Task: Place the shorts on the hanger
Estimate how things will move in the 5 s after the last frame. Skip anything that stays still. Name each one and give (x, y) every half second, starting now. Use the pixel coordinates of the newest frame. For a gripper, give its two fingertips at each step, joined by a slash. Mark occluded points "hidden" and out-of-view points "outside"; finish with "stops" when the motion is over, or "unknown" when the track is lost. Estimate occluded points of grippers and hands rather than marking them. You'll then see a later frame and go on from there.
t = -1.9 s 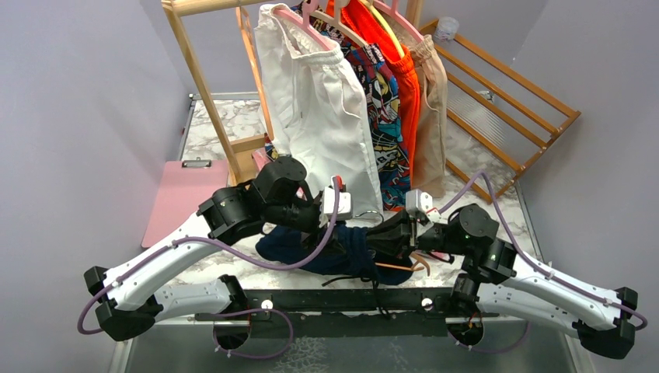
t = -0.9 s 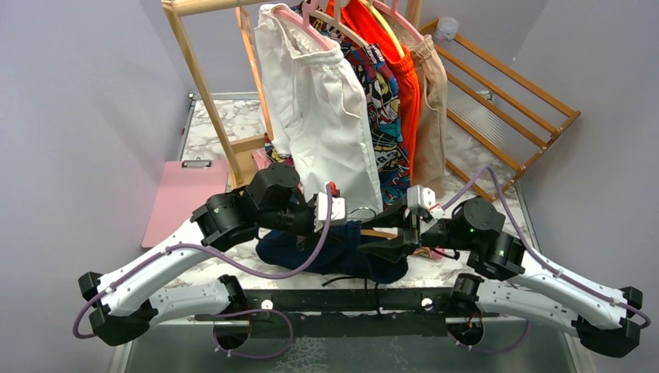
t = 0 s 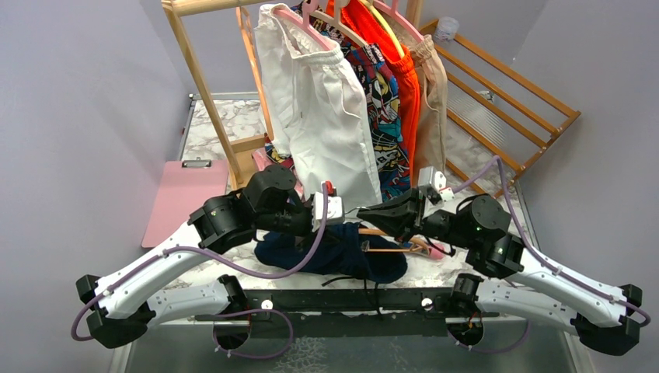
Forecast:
navy blue shorts: (333, 252) (334, 256) (336, 257) (336, 257) (336, 257) (336, 257) (325, 244) (317, 236) (313, 232) stops
orange hanger with metal hook: (356, 241) (360, 243) (361, 246) (361, 246) (360, 246) (354, 241) (324, 208) (310, 198) (306, 193) stops
robot's left gripper: (340, 236)/(340, 239) (343, 228)/(343, 251) (346, 222)/(346, 254) (347, 226)/(348, 258) (353, 227)/(354, 249) (352, 237)/(353, 242) (318, 213)/(321, 218) (300, 202)/(303, 207) (295, 195)/(299, 199) stops
robot's right gripper: (358, 212)/(358, 211) (357, 218)/(357, 218) (354, 222)/(354, 221) (355, 220)/(355, 220) (351, 220)/(351, 219) (351, 223)/(351, 212) (386, 199)/(403, 175) (370, 220)/(391, 205) (349, 228)/(371, 219) (345, 219)/(364, 215) (346, 213)/(366, 207)

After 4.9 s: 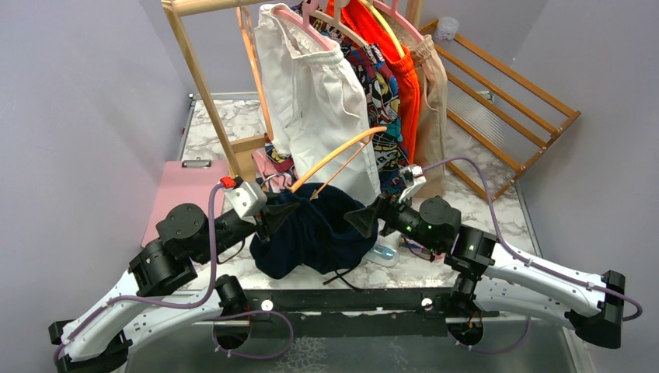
navy blue shorts: (313, 232) (313, 233) (313, 233) (314, 234) (314, 235) (321, 237) (328, 240) (336, 242) (342, 244) (338, 243) (337, 240)
orange hanger with metal hook: (306, 193) (307, 195) (307, 196) (308, 198) (309, 200) (316, 208) (323, 218) (331, 227) stops
robot's left gripper: (295, 195)/(298, 200) (296, 196)/(300, 201) (296, 197)/(299, 202) (296, 198)/(300, 202) (298, 200)/(301, 205) (303, 218)/(305, 224) (308, 231)/(309, 237) (311, 234)/(312, 239) (318, 236)/(318, 242) (317, 243)/(318, 249) (311, 237)/(313, 243)
robot's right gripper: (346, 214)/(366, 207) (342, 217)/(363, 211) (346, 221)/(365, 217) (351, 222)/(362, 220) (365, 215)/(365, 215) (407, 192)/(407, 192) (421, 198)/(421, 198) (427, 200)/(428, 200) (431, 206)/(432, 206) (430, 201)/(431, 201) (429, 198)/(430, 198)

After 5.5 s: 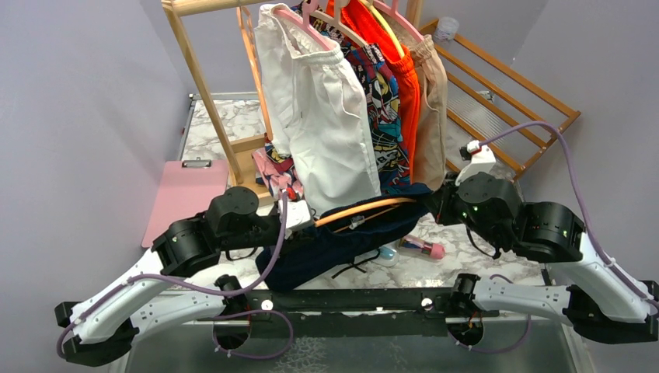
navy blue shorts: (337, 238) (339, 232) (360, 202) (356, 199) (356, 207) (356, 219) (354, 221) (352, 224) (352, 229) (351, 233) (353, 241)
orange hanger with metal hook: (329, 226) (335, 219) (337, 198) (340, 196) (345, 201) (343, 215) (343, 217) (343, 220) (343, 222) (344, 225) (346, 232)
robot's left gripper: (311, 230)/(313, 236) (320, 225)/(322, 230) (327, 202)/(329, 207) (333, 202)/(335, 208) (338, 208)/(340, 213) (330, 223)/(332, 228) (321, 226)/(323, 231) (333, 224)/(335, 229) (340, 217)/(342, 222) (341, 222)/(343, 227) (342, 229)/(343, 235)
robot's right gripper: (427, 197)/(427, 197) (396, 192)/(397, 191) (352, 165)/(353, 164) (342, 162)/(343, 162) (350, 171)/(350, 171) (402, 173)/(403, 173) (415, 172)/(415, 172) (371, 193)/(371, 192) (349, 198)/(349, 198) (349, 236)/(358, 217) (367, 242)/(376, 217)

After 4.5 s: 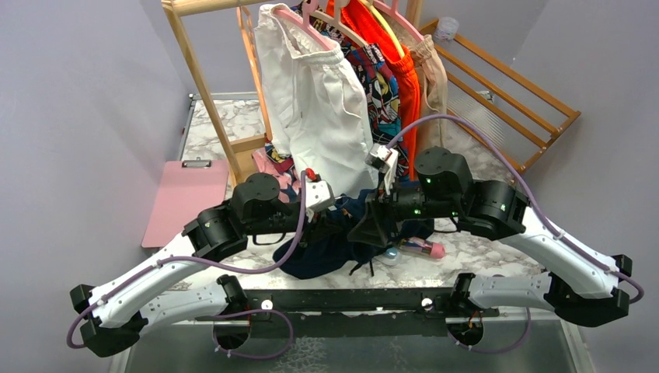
navy blue shorts: (351, 233) (353, 241) (355, 249) (356, 254) (356, 256) (357, 252) (363, 252) (366, 252) (364, 252) (365, 251) (368, 245)
orange hanger with metal hook: (344, 225) (346, 233) (348, 240) (349, 245) (349, 246) (355, 245) (365, 242) (368, 241) (365, 242) (366, 240) (373, 234)
robot's left gripper: (341, 221)/(343, 227) (342, 229)/(343, 234) (341, 248)/(342, 253) (341, 253)/(341, 258) (343, 251)/(343, 256) (335, 233)/(337, 250) (324, 215)/(330, 233) (339, 208)/(344, 227) (344, 218)/(345, 224) (338, 216)/(338, 216) (334, 203)/(340, 227)
robot's right gripper: (349, 236)/(358, 217) (367, 242)/(376, 218) (378, 234)/(383, 206) (348, 240)/(349, 215) (340, 226)/(340, 225) (356, 219)/(356, 219) (371, 214)/(372, 214) stops

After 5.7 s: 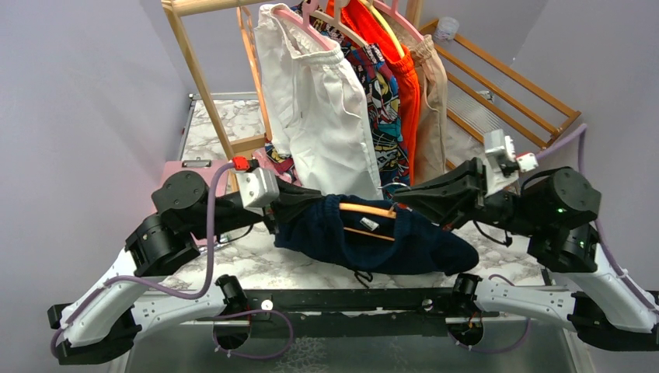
navy blue shorts: (372, 237) (374, 248) (370, 255) (368, 257) (360, 245) (346, 234) (331, 232) stops
orange hanger with metal hook: (383, 224) (383, 231) (376, 235) (370, 236) (354, 224) (335, 213) (327, 210) (330, 209) (330, 210) (329, 213) (323, 216)
robot's left gripper: (323, 192)/(323, 194) (321, 178)/(331, 215) (359, 202)/(360, 237) (366, 210)/(365, 237) (364, 223)/(364, 226) (326, 208)/(326, 210) (325, 207)/(326, 209) (325, 207)/(325, 209) (325, 206)/(326, 208) (329, 213)/(330, 215) (324, 214)/(325, 216)
robot's right gripper: (393, 194)/(393, 193) (384, 203)/(384, 203) (373, 206)/(373, 205) (367, 204)/(367, 204) (364, 207)/(365, 198) (403, 204)/(411, 175) (369, 214)/(378, 193) (363, 206)/(372, 188) (367, 189)/(367, 188) (393, 179)/(393, 179) (409, 187)/(425, 172)

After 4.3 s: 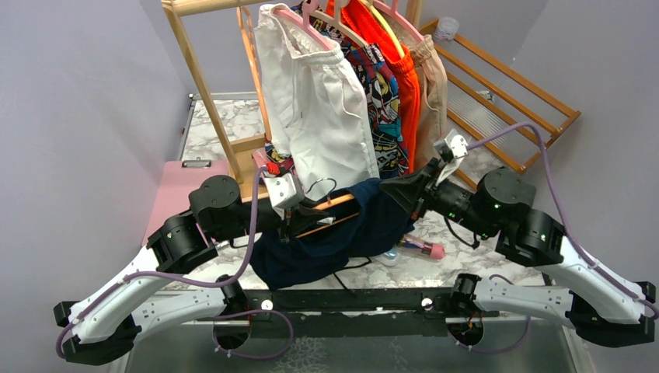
orange hanger with metal hook: (332, 211) (326, 214) (320, 217) (317, 219) (314, 219) (311, 218) (309, 218) (308, 216) (306, 214) (302, 213) (298, 214)
robot's left gripper: (327, 210)/(327, 212) (330, 214)/(331, 216) (316, 215)/(317, 217) (313, 215)/(314, 218) (310, 218)/(310, 220) (307, 217)/(307, 219) (306, 217)/(306, 219) (302, 212)/(303, 215) (302, 211)/(303, 214) (299, 212)/(300, 214) (292, 212)/(293, 214)
robot's right gripper: (381, 181)/(381, 180) (389, 188)/(404, 175) (417, 192)/(435, 177) (411, 196)/(421, 187) (416, 196)/(428, 186) (411, 203)/(422, 193) (414, 199)/(414, 199) (444, 194)/(445, 194) (451, 200)/(452, 200) (453, 202)/(453, 202) (457, 205)/(458, 205)

